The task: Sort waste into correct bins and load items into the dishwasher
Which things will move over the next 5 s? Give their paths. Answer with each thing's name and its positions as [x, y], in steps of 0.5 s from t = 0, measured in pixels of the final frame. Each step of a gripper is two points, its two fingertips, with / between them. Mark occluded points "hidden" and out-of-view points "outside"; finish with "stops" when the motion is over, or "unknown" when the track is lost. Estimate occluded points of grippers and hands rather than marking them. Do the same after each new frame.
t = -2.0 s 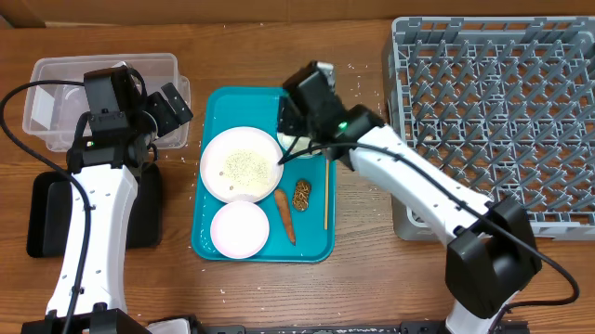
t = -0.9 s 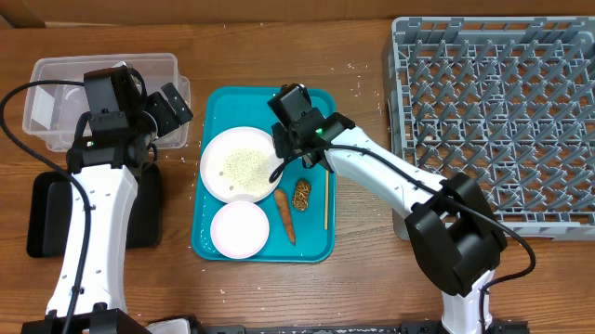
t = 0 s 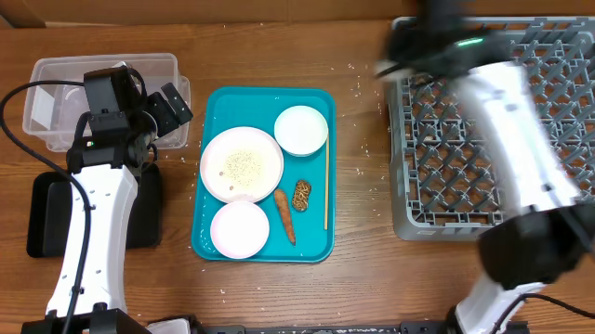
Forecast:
white cup: [395, 70] [484, 66] [504, 83] [509, 87] [514, 86] [515, 82] [505, 77] [508, 88] [516, 96] [515, 108] [515, 108]
robot's right gripper: [408, 46]/[408, 46] [524, 50]/[524, 50] [524, 74]/[524, 74] [528, 79]/[528, 80] [537, 76]/[538, 77] [533, 64]/[533, 64] [521, 76]/[521, 76] [529, 79]/[529, 83] [537, 113]/[538, 117] [582, 91]/[585, 99] [426, 42]/[457, 51]

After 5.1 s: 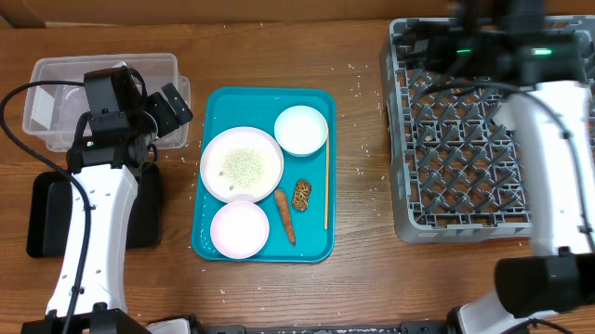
white bowl: [301, 131] [301, 131] [301, 131] [301, 131] [338, 111] [400, 78] [445, 70] [466, 100] [487, 131] [483, 132] [480, 134]
robot's right gripper: [385, 49]/[418, 54] [277, 104]/[301, 102] [268, 128]/[287, 129] [277, 127]/[284, 127] [282, 125]/[282, 125] [326, 86]/[326, 86] [474, 52]/[474, 52] [473, 89]/[473, 89] [493, 107]/[493, 107] [489, 102]/[489, 102] [492, 113]/[492, 113]

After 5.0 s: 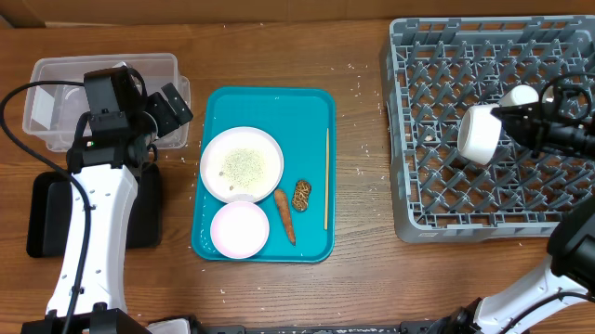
white bowl: [480, 134] [489, 145] [491, 164] stops
robot's right gripper: [492, 113]/[492, 113] [506, 121]/[506, 125] [550, 131]/[553, 137] [525, 133]/[525, 133] [492, 161]/[492, 161] [520, 168]/[521, 168] [507, 149]/[514, 156] [377, 123]/[419, 136] [297, 154]/[338, 155] [283, 176]/[319, 178] [299, 157]/[324, 159]

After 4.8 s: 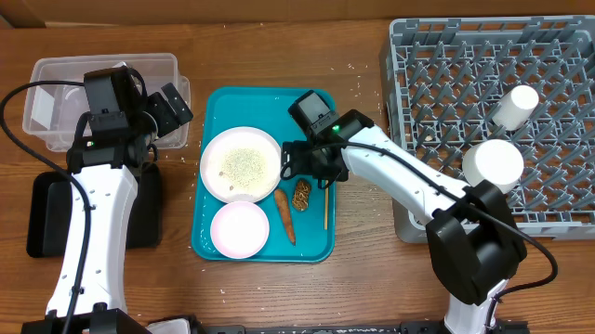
wooden chopstick: [326, 179] [326, 179] [326, 179] [325, 179] [341, 162] [386, 120] [419, 93] [405, 121] hidden hidden hidden
robot's left gripper: [139, 124]/[180, 99] [139, 124]/[180, 99] [139, 124]/[180, 99] [139, 124]/[180, 99] [139, 124]/[180, 99] [139, 124]/[180, 99] [139, 124]/[180, 99] [139, 124]/[180, 99] [139, 124]/[180, 99] [139, 124]/[180, 99] [219, 142]/[247, 115]
robot's right gripper: [286, 170]/[324, 172] [302, 154]/[322, 156] [309, 156]/[328, 157] [310, 160]/[329, 160] [319, 162]/[323, 162] [323, 144]/[323, 144] [434, 68]/[434, 68] [407, 76]/[434, 76] [450, 49]/[495, 73] [576, 84]/outside [576, 84]/outside

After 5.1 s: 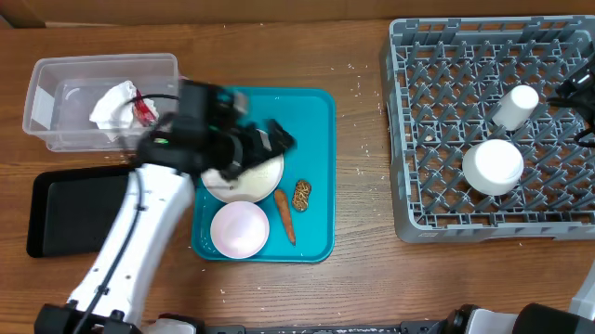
large pink plate: [242, 165] [242, 165] [242, 165] [242, 165] [242, 165] [242, 165] [242, 165] [242, 165] [242, 165] [238, 167] [229, 164]
pile of rice: [244, 168] hidden hidden [244, 168] [244, 168] [244, 168] [244, 168] [244, 168] [244, 168] [241, 170] [232, 167]
robot's left gripper: [251, 156]/[286, 136] [234, 237]/[281, 222] [251, 192]/[294, 179] [256, 152]/[298, 149] [270, 165]/[306, 167] [278, 164]/[291, 164] [277, 166]/[286, 166] [277, 168]/[283, 168] [276, 169]/[282, 169] [277, 172]/[277, 172] [272, 159]/[273, 159]

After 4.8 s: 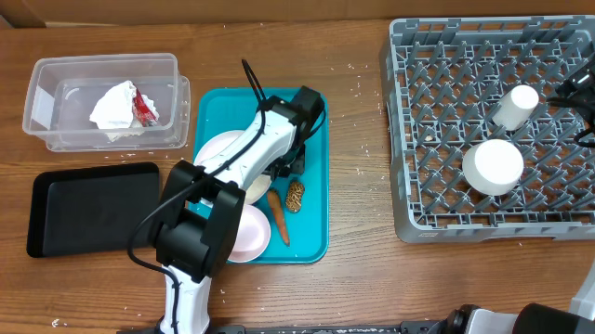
large pink plate: [233, 169] [223, 158] [187, 135] [141, 153] [106, 168] [107, 171] [108, 173] [115, 177] [126, 173] [106, 173] [108, 176]
pile of rice: [236, 172] [225, 160] [190, 137] [140, 159] [100, 180] [102, 188] [104, 194] [111, 200] [123, 199] [113, 209] [102, 210]
robot's left gripper: [272, 170]/[272, 170] [266, 163]/[267, 163] [232, 129]/[232, 129] [162, 138]/[162, 137] [136, 135]/[136, 135] [133, 131]/[133, 130] [129, 132]/[129, 132] [129, 138]/[129, 137] [132, 135]/[132, 134] [102, 135]/[102, 135] [102, 138]/[102, 138]

